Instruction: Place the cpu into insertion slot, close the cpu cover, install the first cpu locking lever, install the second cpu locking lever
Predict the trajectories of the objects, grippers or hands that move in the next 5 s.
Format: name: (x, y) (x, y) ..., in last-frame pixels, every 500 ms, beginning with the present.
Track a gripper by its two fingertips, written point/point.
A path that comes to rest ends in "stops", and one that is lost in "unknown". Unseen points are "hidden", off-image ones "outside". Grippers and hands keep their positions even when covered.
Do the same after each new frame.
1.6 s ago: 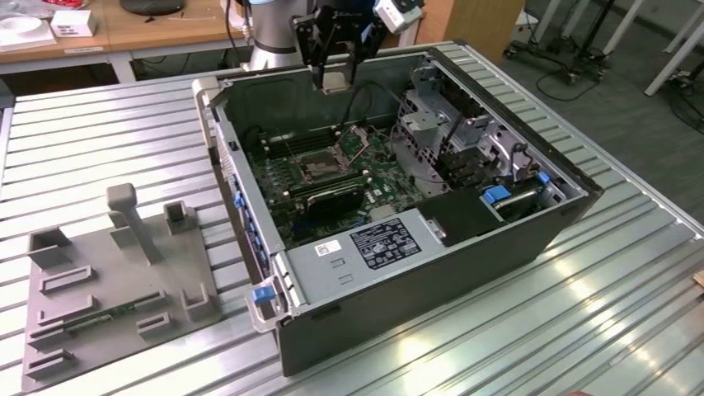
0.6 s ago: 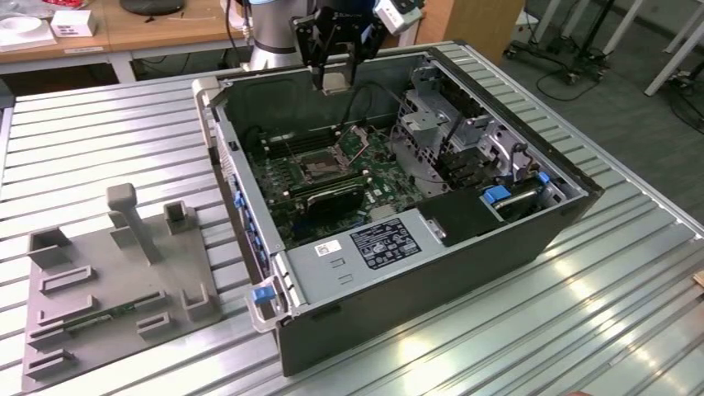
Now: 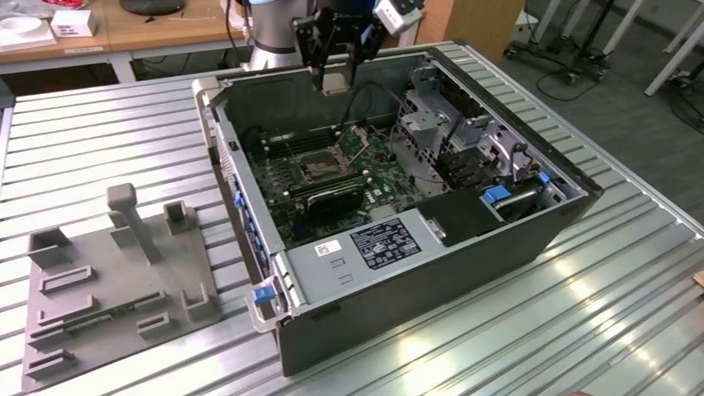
silver CPU chip: (334, 82) (334, 84) (333, 86) (333, 88) (333, 91) (332, 93) (332, 96) stops
gripper: (346, 88)/(320, 92) (346, 89)/(319, 93) (346, 90)/(319, 95) (345, 92)/(319, 97) (345, 95)/(319, 99) (344, 97)/(318, 102) (343, 100)/(318, 105) stops

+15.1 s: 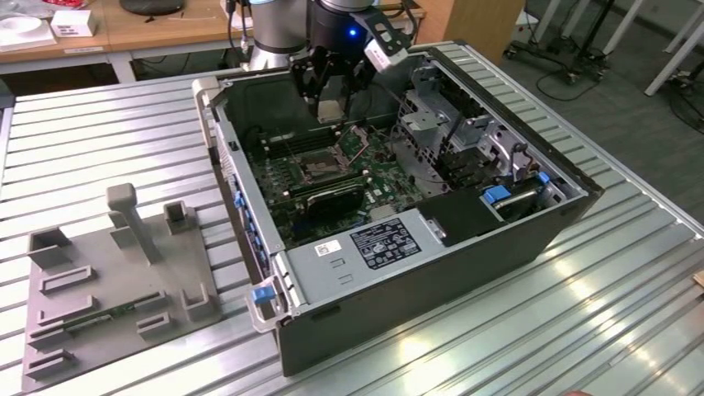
silver CPU chip: (329, 110) (329, 110) (329, 111) (329, 111) (329, 112) (329, 116) (328, 120) (328, 124) stops
gripper: (341, 114)/(316, 118) (341, 114)/(316, 118) (341, 114)/(316, 119) (341, 114)/(316, 119) (341, 116)/(316, 120) (340, 119)/(316, 124) (340, 123)/(315, 128) (340, 126)/(315, 130) (340, 126)/(315, 131) stops

